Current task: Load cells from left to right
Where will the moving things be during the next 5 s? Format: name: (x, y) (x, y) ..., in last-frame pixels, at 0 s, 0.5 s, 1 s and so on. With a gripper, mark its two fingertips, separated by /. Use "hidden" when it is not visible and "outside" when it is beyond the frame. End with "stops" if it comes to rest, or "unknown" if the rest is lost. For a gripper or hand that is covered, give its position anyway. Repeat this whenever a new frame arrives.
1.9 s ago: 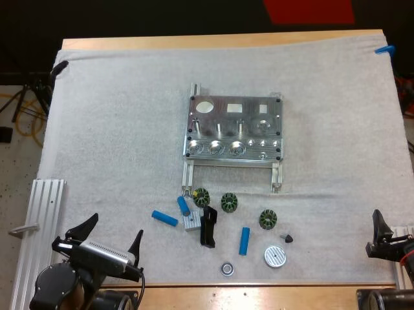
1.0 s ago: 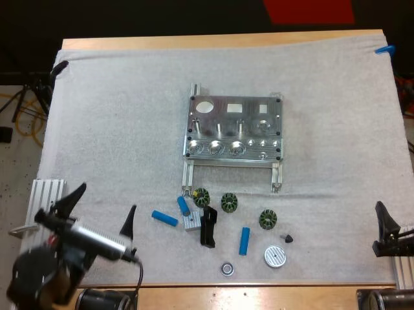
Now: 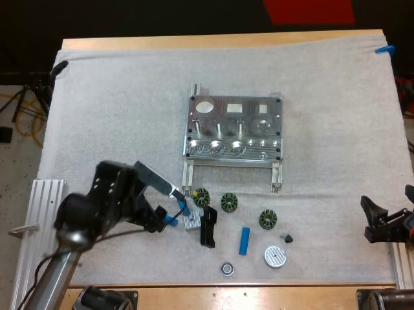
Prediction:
blue cylindrical battery cell: (164, 218) (164, 218) (164, 218) (163, 223) (162, 228) (162, 229) (162, 229) (162, 229) hidden hidden hidden
robot's left gripper: (132, 186)/(167, 202) (141, 184)/(174, 197) (142, 179)/(174, 192) (132, 183)/(164, 197) (128, 196)/(160, 212) (155, 196)/(176, 226) (151, 199)/(171, 228) (152, 201)/(171, 229) (156, 201)/(171, 223) (160, 207)/(169, 220) (165, 206)/(170, 213)

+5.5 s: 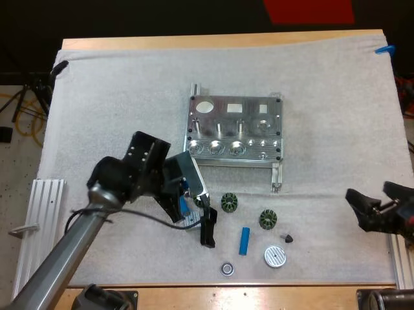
blue cylindrical battery cell: (181, 185) hidden hidden hidden hidden (235, 201) (245, 173) hidden hidden hidden hidden
robot's left gripper: (187, 176)/(192, 184) (214, 192)/(217, 202) (226, 199)/(228, 209) (228, 201)/(230, 212) (230, 203)/(232, 214) (223, 188)/(231, 213) (187, 179)/(204, 206) (158, 196)/(180, 219) (155, 198)/(177, 221) stops
robot's right gripper: (349, 197)/(385, 180) (299, 187)/(324, 171) (237, 209)/(256, 190) (226, 208)/(238, 195) (228, 205)/(232, 200) (228, 205)/(233, 200) (243, 168)/(249, 162) (247, 130)/(254, 124) (249, 132)/(256, 127) stops

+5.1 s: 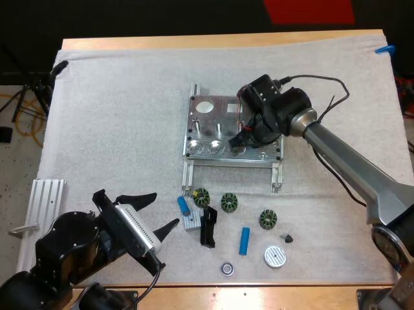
robot's right gripper: (251, 139)/(258, 134) (252, 140)/(259, 134) (254, 140)/(261, 134) (255, 141)/(261, 136) (256, 147)/(262, 141) (252, 142)/(259, 137) (253, 143)/(260, 138) (252, 141)/(258, 135) (251, 139)/(258, 134) (243, 122)/(251, 117) (247, 123)/(254, 118)

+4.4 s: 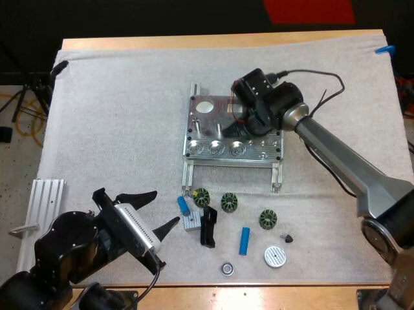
robot's right gripper: (246, 127)/(253, 122) (245, 122)/(252, 117) (252, 127)/(260, 122) (244, 132)/(251, 127) (246, 131)/(253, 126) (247, 132)/(254, 126) (248, 134)/(255, 129) (246, 135)/(253, 130) (249, 135)/(256, 130) (247, 137)/(256, 131) (251, 138)/(278, 121)

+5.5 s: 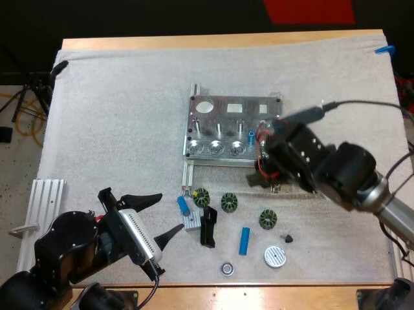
blue cylindrical battery cell: (245, 241) (245, 241) (245, 241) hidden hidden hidden hidden (242, 211) (243, 209) stops
robot's left gripper: (160, 199)/(181, 226) (170, 202)/(194, 238) (218, 212)/(238, 247) (244, 226)/(264, 256) (244, 231)/(260, 253) (243, 234)/(248, 241) (239, 208)/(245, 217) (230, 204)/(235, 214) (237, 205)/(241, 216) stops
robot's right gripper: (262, 167)/(291, 146) (291, 195)/(321, 175) (314, 182)/(348, 170) (321, 180)/(355, 168) (321, 181)/(354, 167) (315, 181)/(348, 167) (311, 170)/(339, 156) (284, 187)/(295, 167) (258, 209)/(265, 188) (250, 214)/(254, 200) (250, 206)/(252, 199)

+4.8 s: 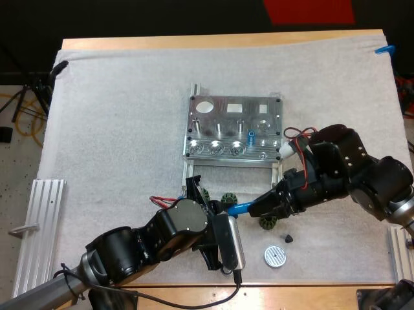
blue cylindrical battery cell: (244, 208) (246, 199) (256, 175) (261, 154) hidden hidden hidden hidden hidden hidden hidden
robot's left gripper: (238, 206)/(242, 217) (232, 192)/(245, 218) (190, 184)/(219, 216) (172, 186)/(202, 218) (170, 190)/(200, 221) (170, 190)/(200, 221) (166, 193)/(197, 220) stops
robot's right gripper: (251, 207)/(253, 201) (249, 204)/(252, 197) (262, 181)/(268, 175) (261, 141)/(269, 135) (263, 130)/(270, 123) (263, 137)/(269, 130) stops

